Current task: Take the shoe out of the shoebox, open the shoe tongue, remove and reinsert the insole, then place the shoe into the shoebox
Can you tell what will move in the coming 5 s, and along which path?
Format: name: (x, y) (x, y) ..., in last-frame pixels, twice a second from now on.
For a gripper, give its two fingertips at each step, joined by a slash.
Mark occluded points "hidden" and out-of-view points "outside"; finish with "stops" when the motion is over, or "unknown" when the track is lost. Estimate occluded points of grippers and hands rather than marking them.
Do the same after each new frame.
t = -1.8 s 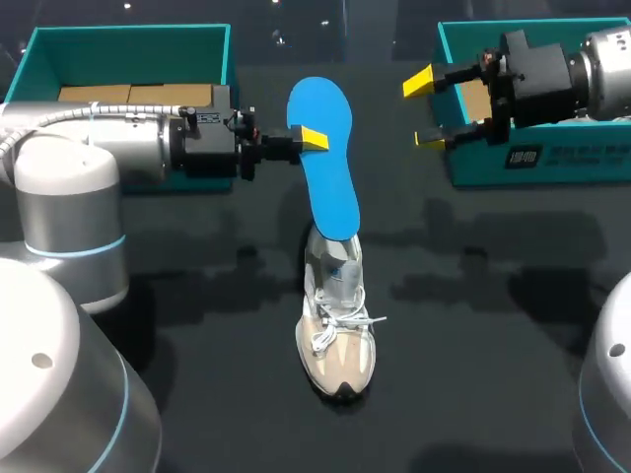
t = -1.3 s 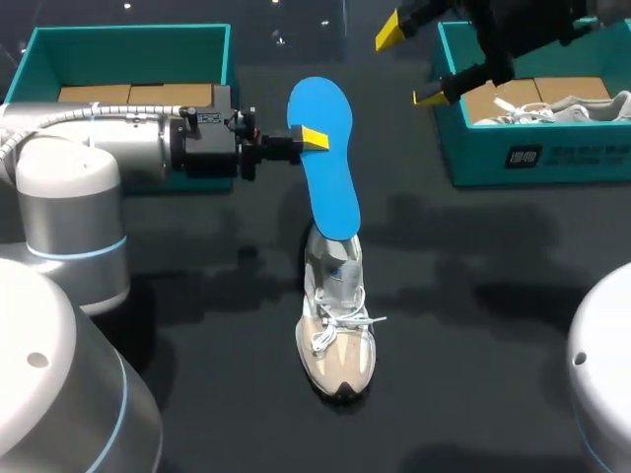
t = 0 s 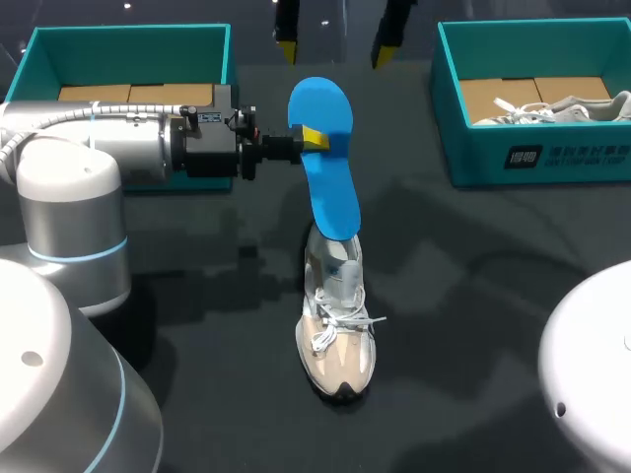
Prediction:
blue and black insole: (324, 156) (324, 156) (324, 156) (324, 156) (324, 156) (324, 156) (324, 156) (324, 156) (319, 137) (307, 117) (298, 105)
robot's left gripper: (327, 146)/(327, 144) (327, 146)/(327, 144) (327, 146)/(328, 144) (327, 146)/(328, 144) (327, 146)/(328, 144) (327, 146)/(328, 144) (327, 146)/(328, 144) (327, 146)/(328, 144) (324, 134)/(325, 132) (309, 118)/(310, 117) (305, 123)/(306, 125)
robot's right gripper: (291, 66)/(365, 69) (282, 71)/(356, 65) (275, 59)/(350, 55) (305, 40)/(378, 51) (332, 62)/(394, 84) (356, 78)/(405, 112) (379, 91)/(410, 135) (400, 105)/(412, 153) (405, 111)/(407, 160) (408, 118)/(405, 166) (407, 118)/(404, 166)

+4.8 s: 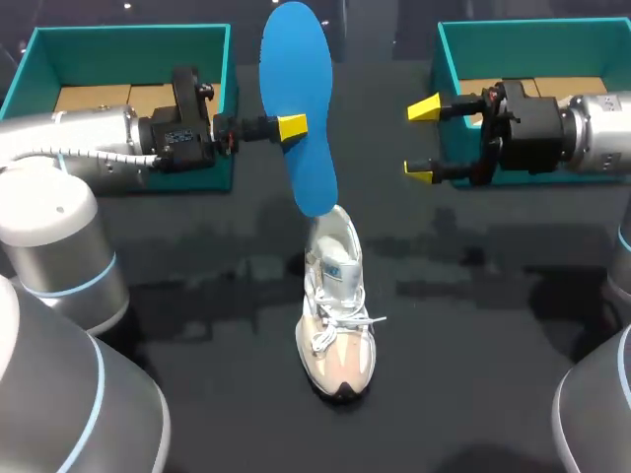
blue and black insole: (300, 106) (296, 103) (296, 124) (304, 151) (306, 160) (320, 151) (334, 143) (344, 141) (346, 140) (349, 139) (355, 136)
robot's left gripper: (305, 122)/(305, 123) (303, 128)/(303, 130) (301, 141)/(301, 145) (305, 152)/(305, 156) (304, 151)/(304, 154) (319, 143)/(319, 146) (334, 135)/(333, 137) (343, 133)/(343, 136) (346, 132)/(346, 135) (348, 132)/(348, 135) (347, 128)/(346, 141)
robot's right gripper: (407, 118)/(404, 166) (407, 118)/(404, 165) (407, 118)/(404, 165) (407, 117)/(404, 165) (404, 120)/(402, 167) (376, 125)/(378, 170) (358, 131)/(360, 169) (346, 139)/(347, 162) (343, 143)/(343, 158) (341, 146)/(341, 156) (343, 148)/(343, 151)

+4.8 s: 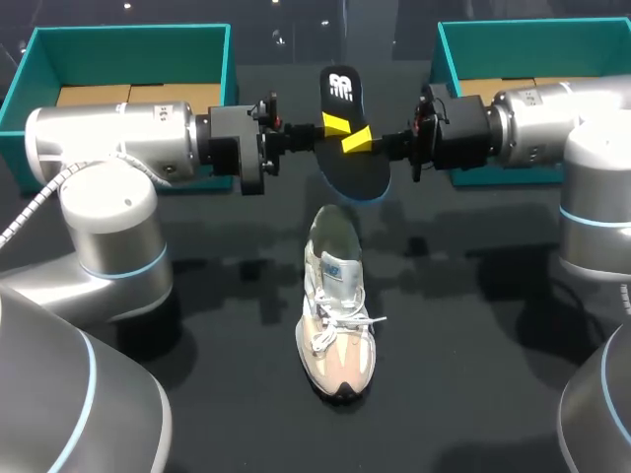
blue and black insole: (350, 138) (361, 134) (373, 129) (378, 128) (383, 127) (375, 136) (368, 138) (357, 142) (351, 146) (343, 147) (340, 150)
robot's left gripper: (348, 132)/(348, 135) (325, 125)/(321, 162) (314, 117)/(304, 173) (291, 120)/(280, 180) (285, 124)/(275, 179) (278, 173)/(273, 217) (287, 185)/(283, 230) (293, 211)/(283, 256) (299, 215)/(290, 258) (302, 222)/(292, 264) (304, 224)/(294, 266)
robot's right gripper: (341, 149)/(341, 152) (356, 144)/(356, 146) (365, 140)/(365, 142) (377, 137)/(377, 139) (380, 135)/(380, 137) (368, 153)/(368, 154) (363, 152)/(363, 153) (348, 162)/(348, 163) (345, 167)/(345, 167) (335, 170)/(335, 170) (331, 174)/(331, 174)

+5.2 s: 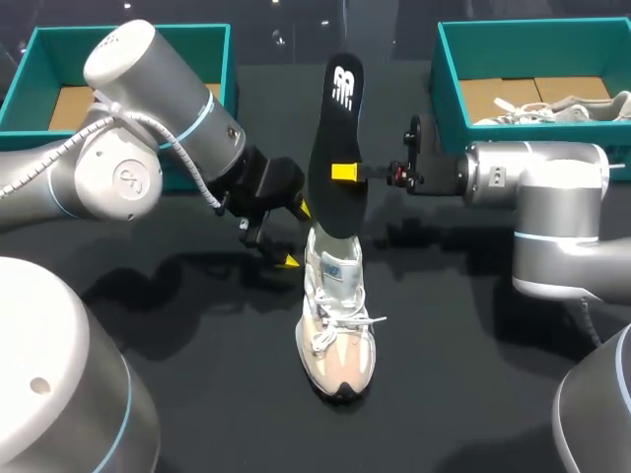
blue and black insole: (339, 151) (334, 155) (336, 160) (337, 168) (339, 179) (341, 189) (342, 198) (344, 208) (343, 219) (337, 224) (329, 221)
robot's right gripper: (331, 174)/(331, 174) (324, 177)/(324, 177) (328, 186)/(328, 185) (327, 193)/(327, 192) (329, 203)/(330, 202) (333, 217)/(334, 216) (336, 227)/(336, 227) (337, 235)/(337, 235) (338, 252)/(338, 251) (330, 256)/(330, 256) (327, 250)/(327, 248)

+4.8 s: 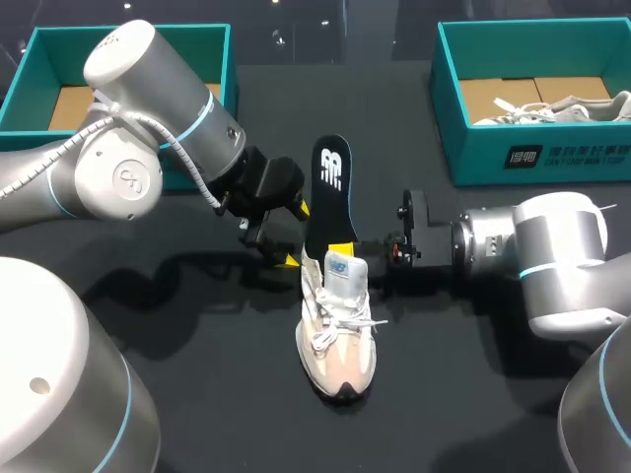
blue and black insole: (331, 223) (326, 219) (326, 220) (326, 221) (326, 222) (328, 222) (328, 222) (331, 220) (337, 224) (339, 239) (338, 244)
white and beige sneaker: (335, 305) (338, 304) (339, 304) (339, 304) (340, 304) (340, 304) (340, 304) (345, 300) (350, 299) stops
robot's right gripper: (328, 255)/(328, 253) (327, 243)/(327, 241) (332, 245)/(332, 245) (333, 254)/(334, 254) (331, 245)/(332, 242) (332, 245)/(334, 241) (326, 235)/(328, 232) (318, 220)/(320, 216) (322, 219)/(323, 219) (329, 239)/(329, 239) (328, 247)/(328, 246)

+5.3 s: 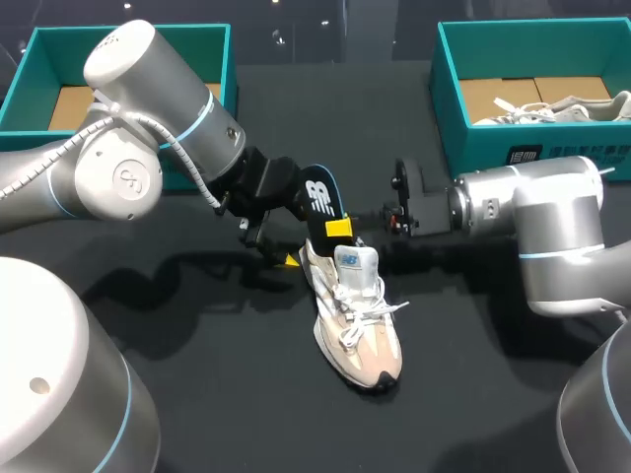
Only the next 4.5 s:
blue and black insole: (337, 247) (340, 254) (343, 265) (342, 268) (344, 273) (348, 285) (350, 291) stops
robot's right gripper: (325, 233)/(325, 230) (323, 224)/(323, 224) (331, 249)/(331, 249) (326, 233)/(325, 231) (324, 228)/(324, 228) (330, 249)/(330, 249) (320, 230)/(319, 229) (326, 246)/(326, 246) (323, 242)/(324, 241) (332, 231)/(334, 229)

